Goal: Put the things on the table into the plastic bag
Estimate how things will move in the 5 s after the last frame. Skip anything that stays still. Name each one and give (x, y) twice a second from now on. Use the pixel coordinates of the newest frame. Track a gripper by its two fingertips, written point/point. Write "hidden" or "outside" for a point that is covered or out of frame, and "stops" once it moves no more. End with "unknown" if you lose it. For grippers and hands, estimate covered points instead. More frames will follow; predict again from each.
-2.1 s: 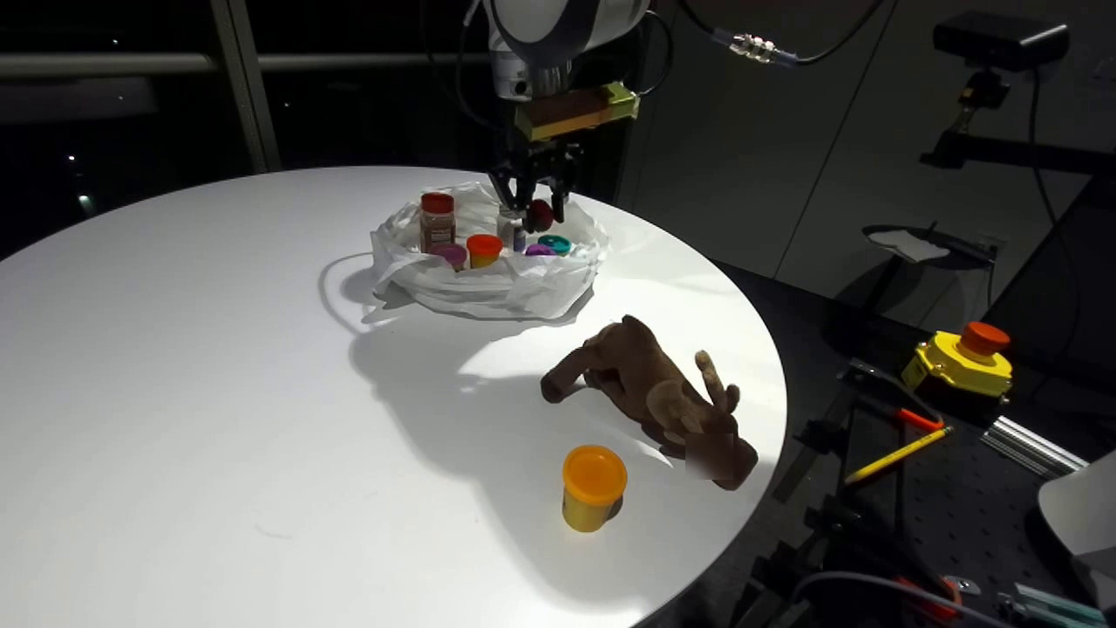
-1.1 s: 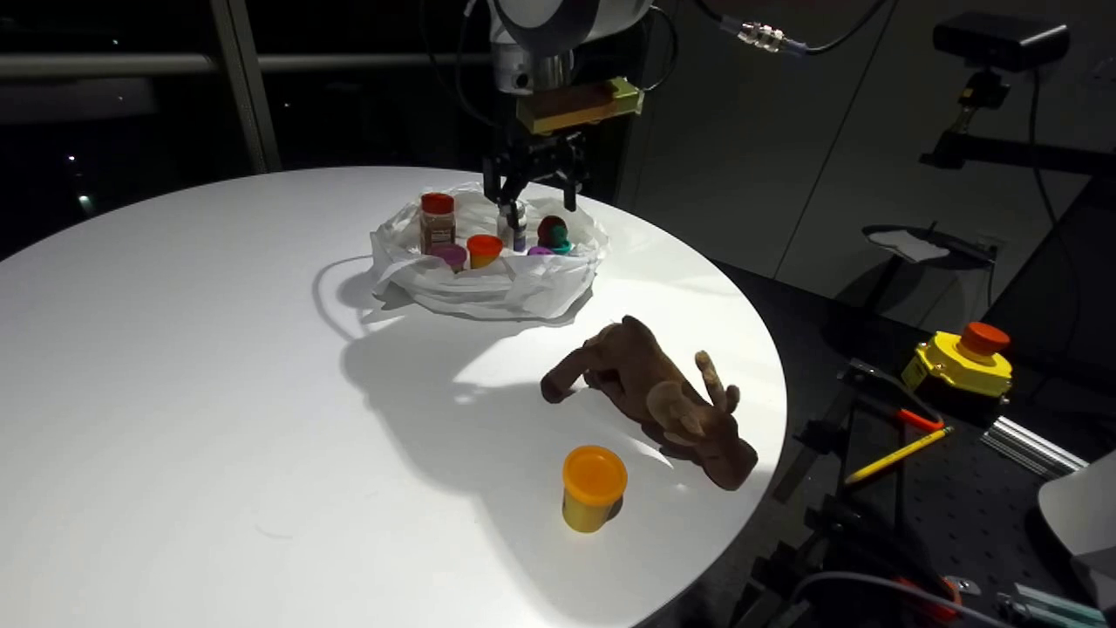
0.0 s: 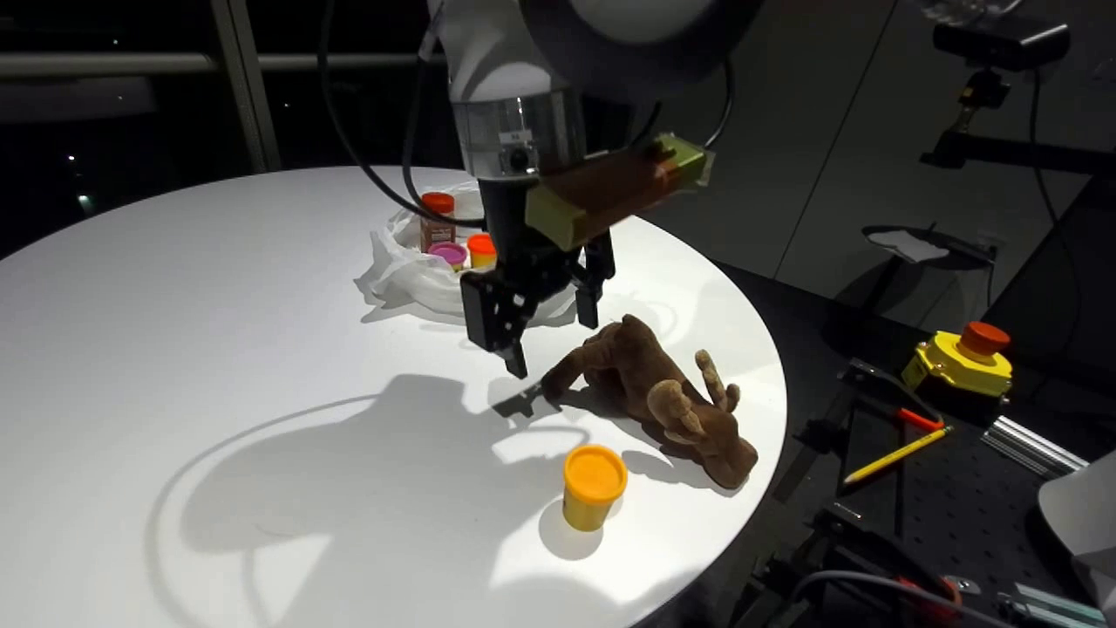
yellow tub with orange lid: (593, 487) (593, 487) (593, 487) (594, 488) (569, 374) (542, 251) (516, 147) (503, 160) (490, 173) (479, 188) (472, 201)
gripper: (585, 323)/(520, 368) (589, 395)/(535, 454) (603, 425)/(549, 492) (612, 441)/(563, 509) (607, 458)/(579, 496) (585, 289)/(552, 315) (527, 128)/(493, 141) (495, 152)/(464, 165) (496, 164)/(464, 173) (497, 189)/(464, 194) (489, 193)/(456, 196)

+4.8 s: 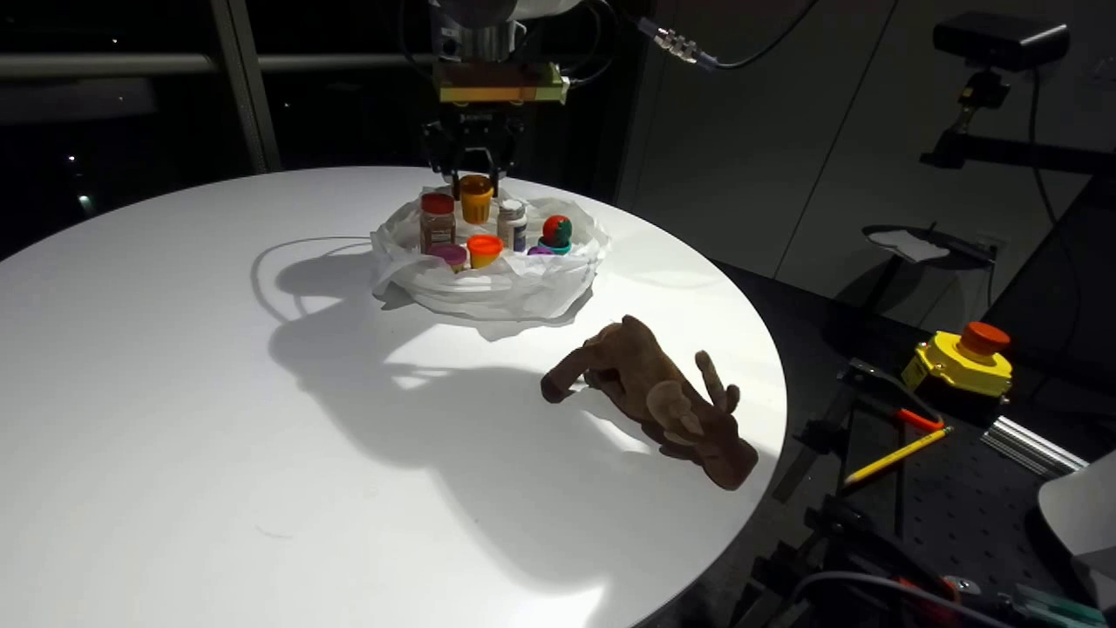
yellow tub with orange lid: (474, 199) (469, 203) (475, 215) (475, 229) stops
gripper: (493, 193)/(460, 197) (485, 199)/(453, 200) (493, 212)/(461, 211) (487, 189)/(429, 186) (467, 126)/(397, 126) (535, 159)/(470, 184) (631, 236)/(600, 286) (668, 305)/(660, 355) (653, 322)/(657, 369) (641, 339)/(650, 380) (643, 350)/(645, 365)

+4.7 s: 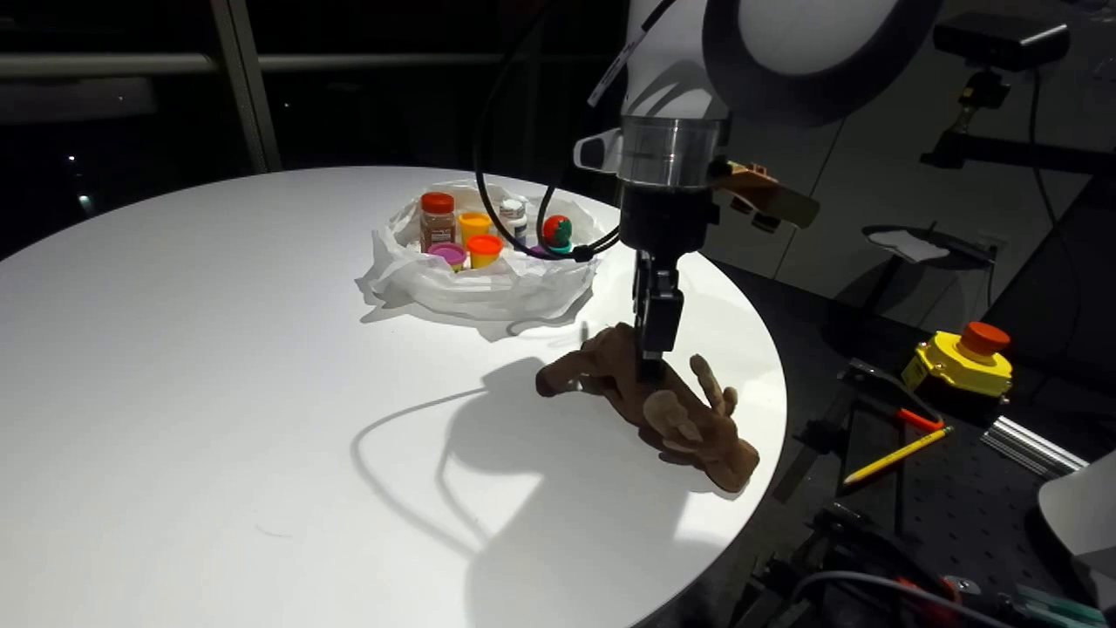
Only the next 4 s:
brown plush moose: (652, 399) (646, 375) (587, 243) (526, 104) (513, 157) (504, 205) stops
gripper: (641, 346)/(648, 375) (640, 342)/(640, 347) (603, 184)/(602, 189) (527, 52)/(524, 58) (513, 124)/(511, 129) (495, 175)/(493, 180) (497, 180)/(484, 206) (510, 94)/(468, 140) (624, 51)/(592, 84)

